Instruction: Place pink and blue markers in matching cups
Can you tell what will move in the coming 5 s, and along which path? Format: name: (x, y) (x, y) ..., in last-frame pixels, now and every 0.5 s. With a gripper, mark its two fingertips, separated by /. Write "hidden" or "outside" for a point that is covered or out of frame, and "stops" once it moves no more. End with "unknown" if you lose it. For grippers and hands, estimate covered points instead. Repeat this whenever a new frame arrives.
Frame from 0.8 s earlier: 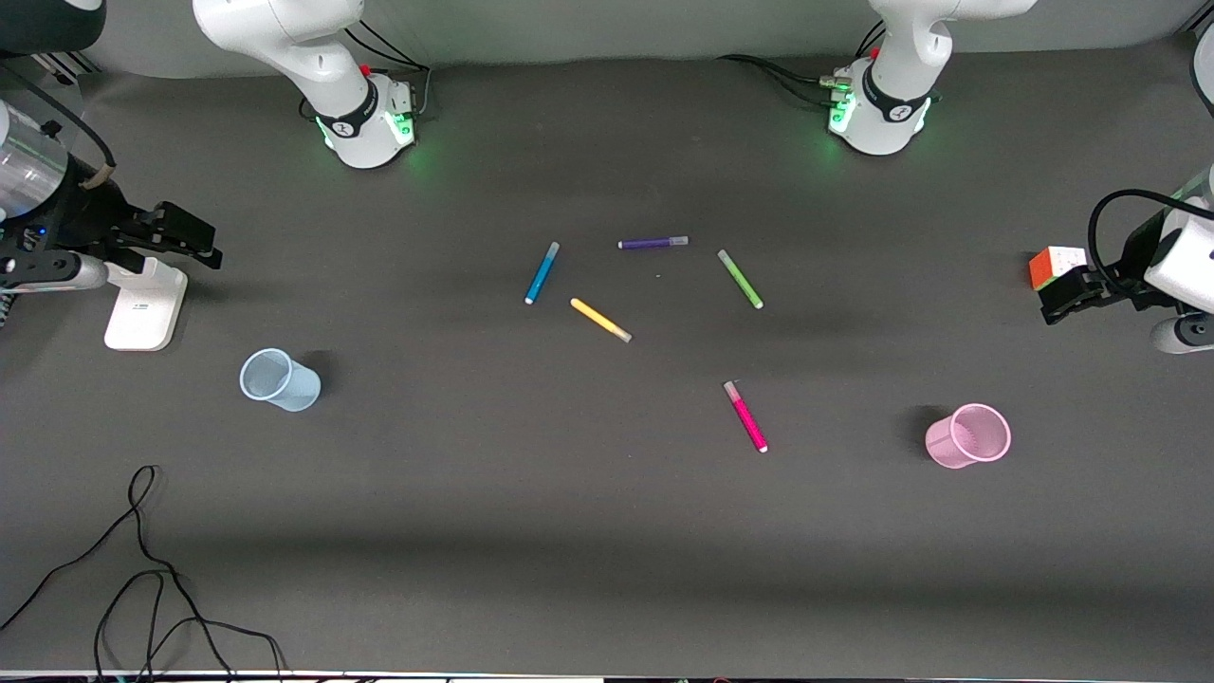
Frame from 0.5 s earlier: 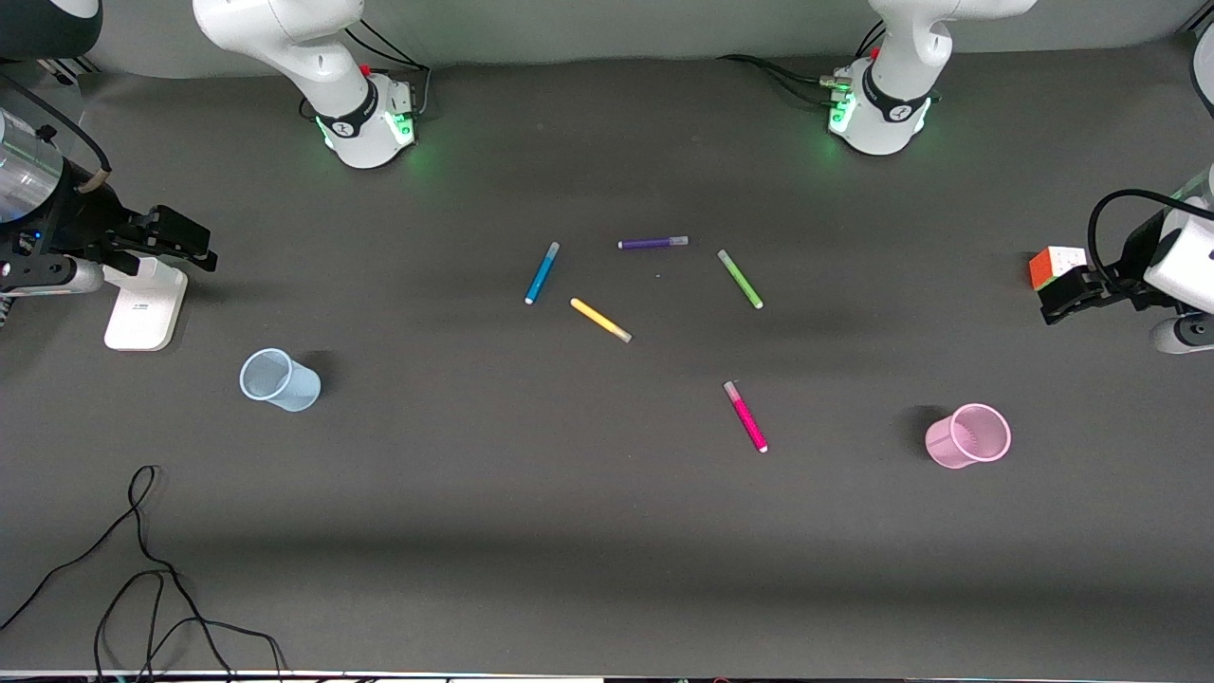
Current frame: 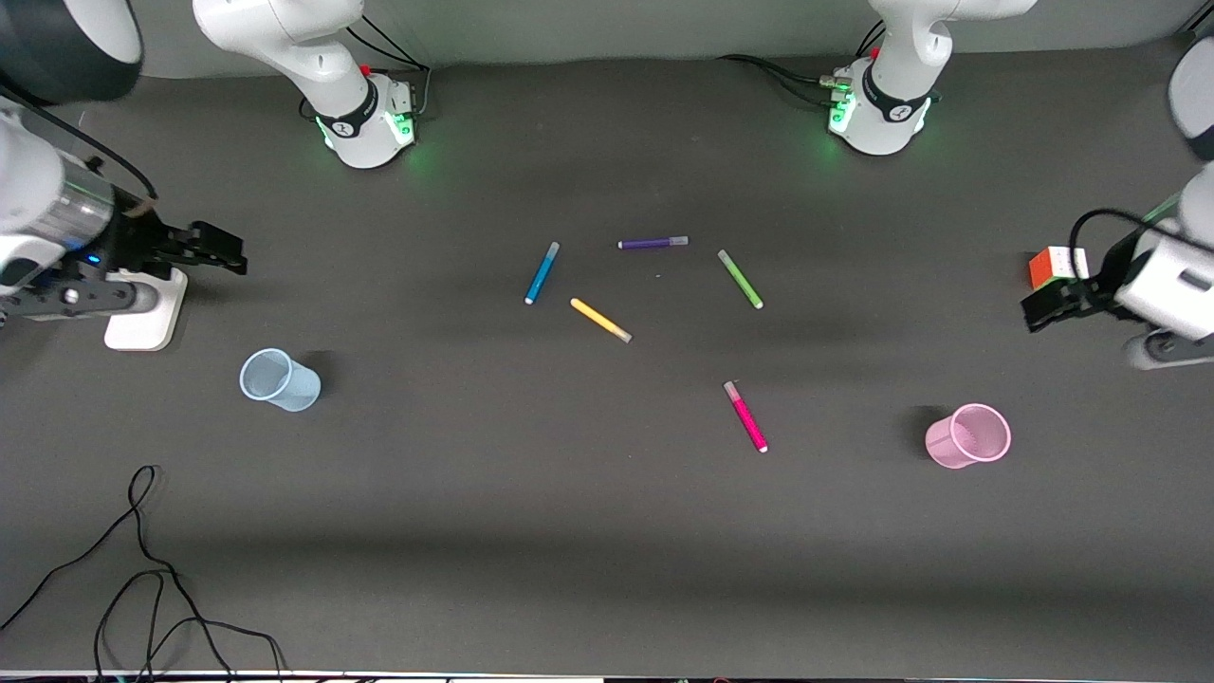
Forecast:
blue marker: (543, 273) (543, 273) (543, 273) (543, 273) (543, 273) (543, 273) (543, 273) (541, 275) (448, 295) (330, 332) (260, 364)
pink marker: (746, 415) (746, 415) (746, 415) (746, 415) hidden hidden hidden hidden hidden (969, 406) (1007, 406)
robot's left gripper: (1031, 327)/(1111, 315) (918, 369)/(987, 367) (763, 402)/(816, 383) (734, 422)/(775, 395) (725, 417)/(761, 392) (728, 411)/(754, 394) (734, 407)/(748, 398) (738, 407)/(745, 402) (821, 404)/(830, 399) (983, 388)/(992, 383) (986, 394)/(994, 390)
robot's right gripper: (173, 272)/(242, 268) (321, 287)/(380, 286) (430, 298)/(479, 305) (480, 295)/(527, 304) (500, 296)/(543, 307) (508, 289)/(546, 300) (526, 289)/(542, 294) (529, 292)/(537, 294) (448, 310)/(458, 311) (308, 341)/(319, 339) (215, 387)/(227, 383)

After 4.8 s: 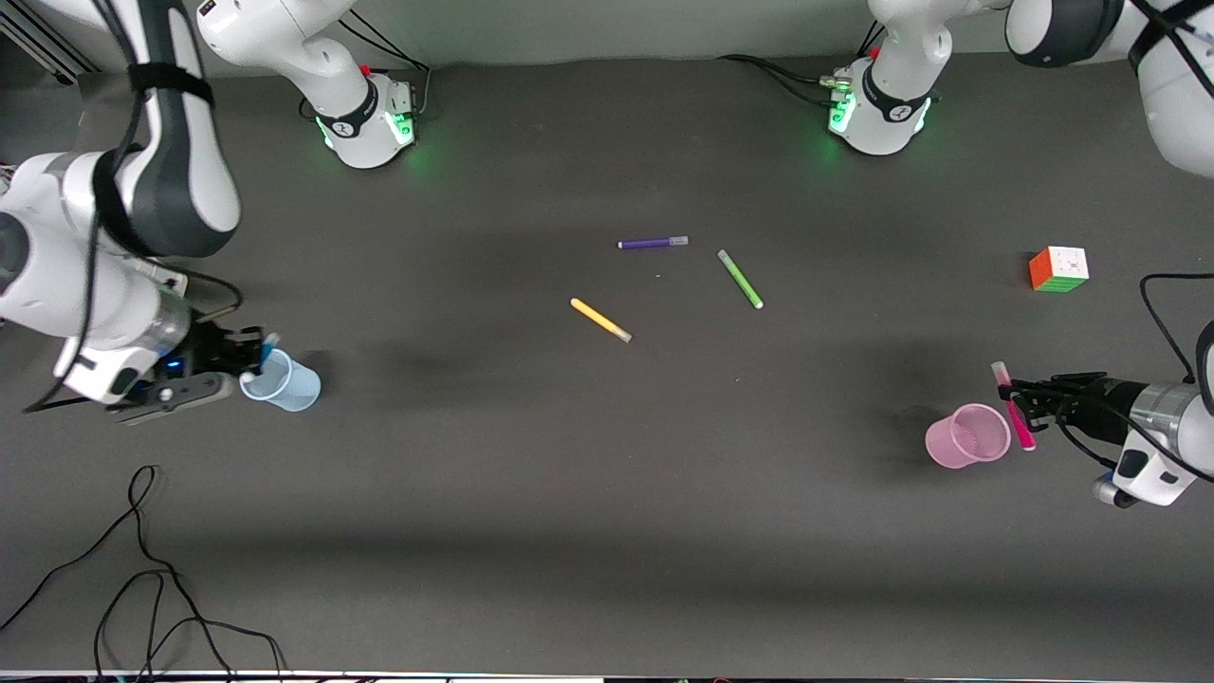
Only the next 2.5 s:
blue marker: (260, 360) (261, 369) (263, 378) stops
pink marker: (1013, 406) (998, 406) (985, 407) (977, 414) (969, 423) (969, 423)
robot's left gripper: (1001, 392)/(1009, 388) (981, 395)/(987, 391) (975, 395)/(982, 391) (970, 400)/(979, 394) (986, 418)/(1033, 398) (1014, 331)/(1086, 318)
robot's right gripper: (244, 373)/(255, 369) (231, 385)/(242, 381) (243, 387)/(256, 381) (219, 385)/(271, 366) (214, 359)/(271, 339) (180, 281)/(250, 267)

